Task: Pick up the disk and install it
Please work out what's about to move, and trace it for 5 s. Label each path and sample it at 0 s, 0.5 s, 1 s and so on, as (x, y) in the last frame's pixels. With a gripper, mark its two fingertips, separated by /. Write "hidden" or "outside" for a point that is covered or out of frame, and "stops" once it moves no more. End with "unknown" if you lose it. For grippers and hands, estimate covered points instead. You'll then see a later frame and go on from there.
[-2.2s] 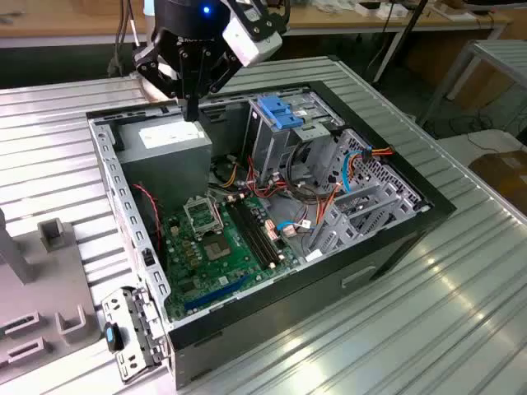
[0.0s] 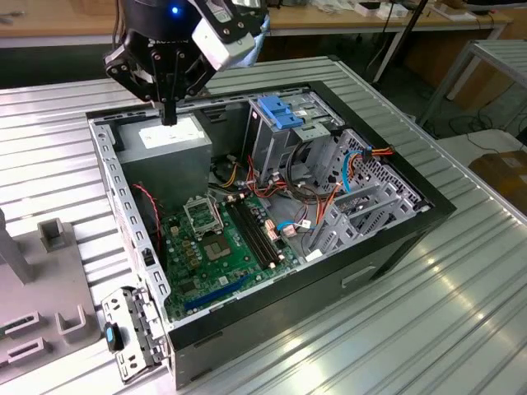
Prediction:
gripper: (172, 122)/(171, 122) (168, 123)/(167, 123) (162, 124)/(162, 124) (153, 126)/(153, 126) (143, 127)/(142, 127) (115, 130)/(115, 130) (98, 131)/(98, 131) (70, 135)/(69, 135) (48, 137)/(47, 137) (25, 140)/(24, 140) outside

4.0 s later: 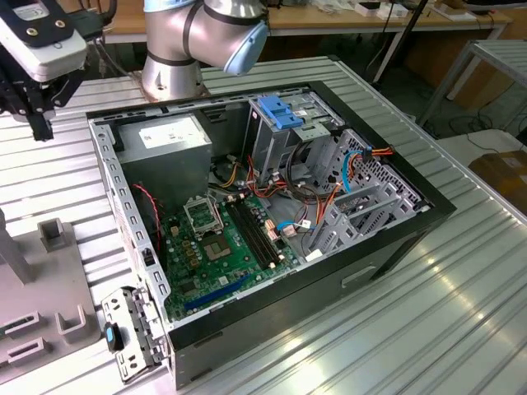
gripper: (48, 137)/(47, 137) (25, 140)/(24, 140) outside outside outside outside outside outside stops

